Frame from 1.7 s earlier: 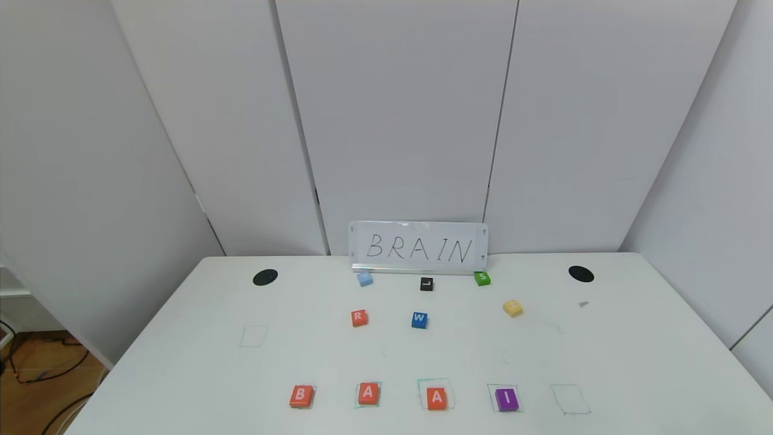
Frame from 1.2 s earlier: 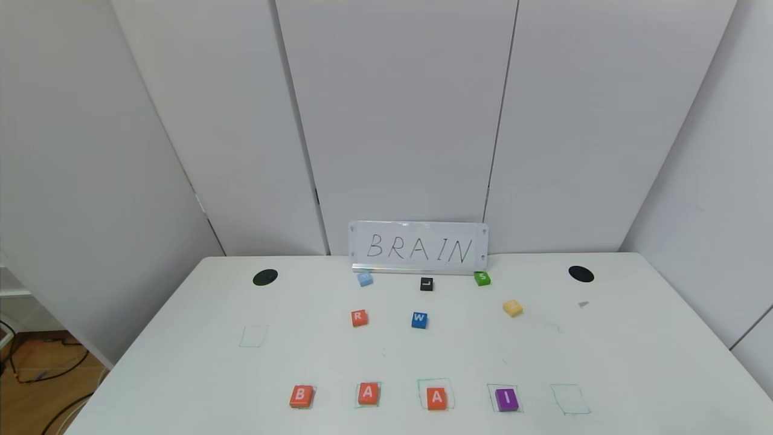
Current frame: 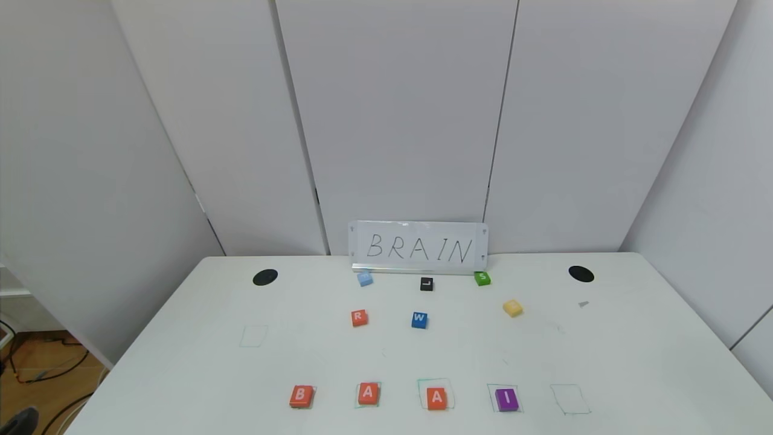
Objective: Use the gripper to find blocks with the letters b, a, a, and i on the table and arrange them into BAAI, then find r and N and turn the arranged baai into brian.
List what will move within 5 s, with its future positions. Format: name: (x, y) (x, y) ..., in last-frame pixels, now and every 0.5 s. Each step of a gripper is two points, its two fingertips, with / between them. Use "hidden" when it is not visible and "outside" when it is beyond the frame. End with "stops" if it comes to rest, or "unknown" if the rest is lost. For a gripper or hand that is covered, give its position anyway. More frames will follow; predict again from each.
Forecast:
robot's left gripper: outside/(19, 427) outside/(78, 333) (45, 327)/(137, 337) (65, 344)/(158, 338) (162, 349)/(251, 336) (240, 361)/(322, 352) (290, 367)/(362, 360) (315, 391)/(380, 389) (329, 406)/(393, 403) (333, 407)/(393, 409) (337, 405)/(396, 407)
robot's right gripper: outside outside (734, 294)/outside (708, 290)/outside (707, 292)/outside (699, 299)/(772, 275) (697, 302)/outside (690, 307)/(766, 280) (685, 312)/(759, 284) (690, 310)/(765, 281) (692, 310)/(768, 281)

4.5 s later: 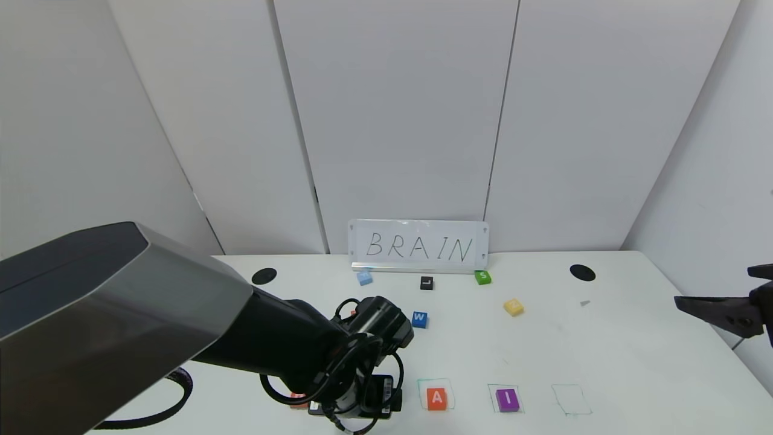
red letter A block: hidden hidden hidden hidden hidden hidden (281, 341) (260, 337) (245, 329) stops
robot's left gripper: (332, 407)/(393, 409) (337, 405)/(396, 407) (340, 405)/(392, 407) (362, 397)/(376, 398) (360, 400)/(375, 400) (346, 391)/(362, 392) (294, 353)/(310, 353) (255, 340)/(270, 340) (231, 332)/(246, 332) stops
robot's right gripper: (690, 309)/(766, 281) (692, 310)/(768, 281) (691, 314)/(766, 284) (691, 316)/(766, 285) (692, 318)/(766, 286) (688, 325)/(762, 290) stops

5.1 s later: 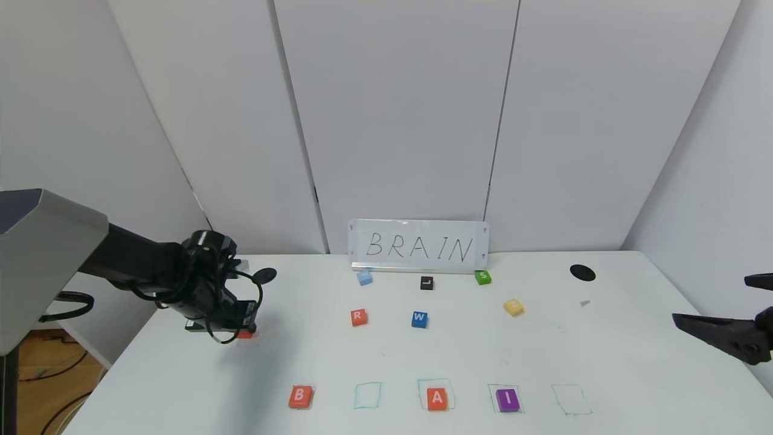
robot's left gripper: (235, 334)/(249, 333) (236, 335)/(249, 334) (238, 335)/(251, 334) (237, 340)/(256, 339) (228, 338)/(265, 336) (226, 331)/(272, 326) (253, 323)/(306, 312) (292, 311)/(345, 300) (314, 311)/(363, 301) (329, 316)/(376, 306) (334, 319)/(379, 308)

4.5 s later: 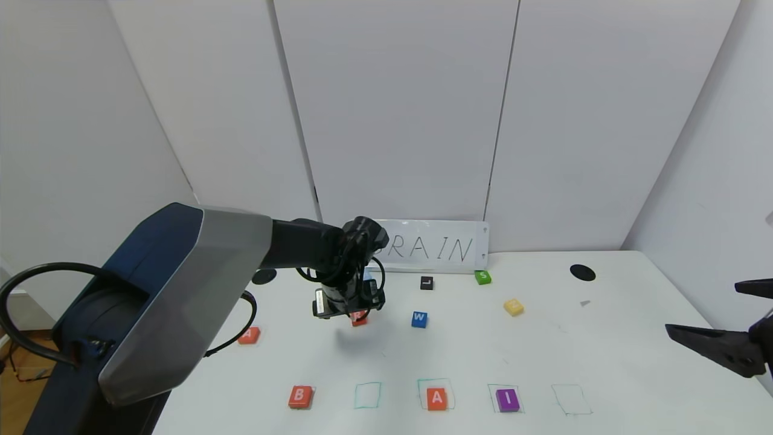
red letter R block: (359, 318) (359, 318) (359, 318) (360, 319) (358, 319) (358, 319) (360, 332) (363, 347) hidden hidden hidden
robot's left gripper: (329, 316)/(376, 306) (334, 319)/(379, 308) (334, 322)/(379, 311) (343, 320)/(370, 314) (351, 318)/(362, 315) (351, 319)/(362, 316) (348, 322)/(360, 320) (356, 346)/(369, 344) (355, 367)/(369, 366) (354, 380)/(368, 379) (356, 388)/(371, 388)
robot's right gripper: (683, 339)/(754, 297) (682, 339)/(753, 297) (680, 341)/(750, 299) (679, 343)/(748, 300) (678, 344)/(747, 301) (677, 346)/(746, 302) (674, 354)/(742, 307) (671, 358)/(739, 310) (671, 360)/(738, 311) (668, 363)/(735, 313) (666, 365)/(733, 315)

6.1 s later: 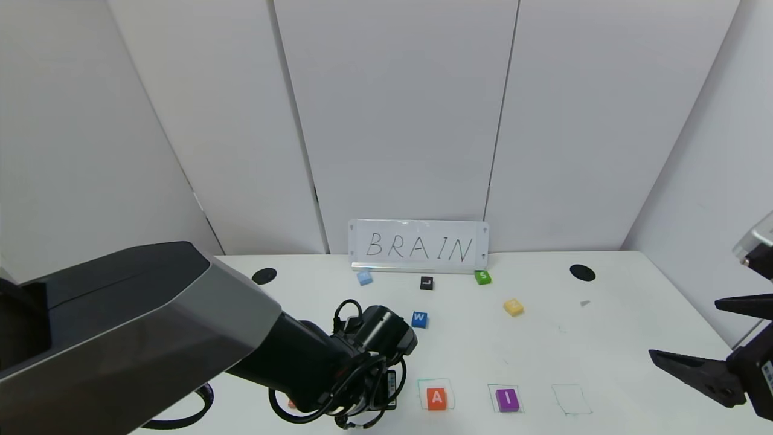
robot's left gripper: (360, 396)/(374, 395) (350, 396)/(384, 394) (341, 379)/(390, 378) (322, 344)/(381, 357) (290, 323)/(351, 338) (263, 316)/(325, 336) (232, 297)/(294, 315) (229, 296)/(291, 315) (226, 295)/(289, 315) (228, 299)/(290, 319) (231, 301)/(292, 321)
robot's right gripper: (666, 366)/(732, 315) (664, 369)/(730, 317) (663, 371)/(728, 319) (657, 372)/(722, 321) (637, 361)/(702, 314) (609, 334)/(670, 302) (563, 320)/(614, 297) (524, 309)/(563, 288) (504, 312)/(540, 293) (497, 316)/(531, 299) (494, 319)/(527, 302)

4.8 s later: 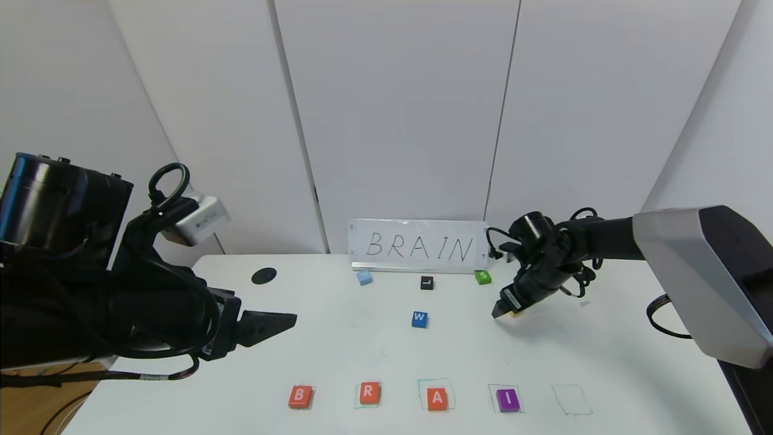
yellow letter block: (513, 308) (513, 309) (512, 310) (512, 311) (514, 311) (530, 317) (551, 348) (572, 380) (585, 402) (579, 400) (573, 399)
robot's left gripper: (230, 300)/(292, 321) (232, 302)/(293, 323) (235, 306)/(296, 327) (237, 308)/(298, 329) (238, 310)/(298, 331) (236, 309)/(297, 331) (235, 312)/(294, 336) (234, 314)/(293, 342) (232, 315)/(291, 343) (233, 319)/(292, 350) (233, 319)/(292, 351)
robot's right gripper: (495, 318)/(528, 301) (494, 319)/(527, 303) (498, 317)/(521, 305) (505, 313)/(514, 309) (507, 313)/(516, 308) (526, 323)/(535, 317) (572, 365)/(575, 353) (608, 415)/(603, 397) (599, 432)/(591, 411) (595, 428)/(587, 408) (580, 421)/(572, 401)

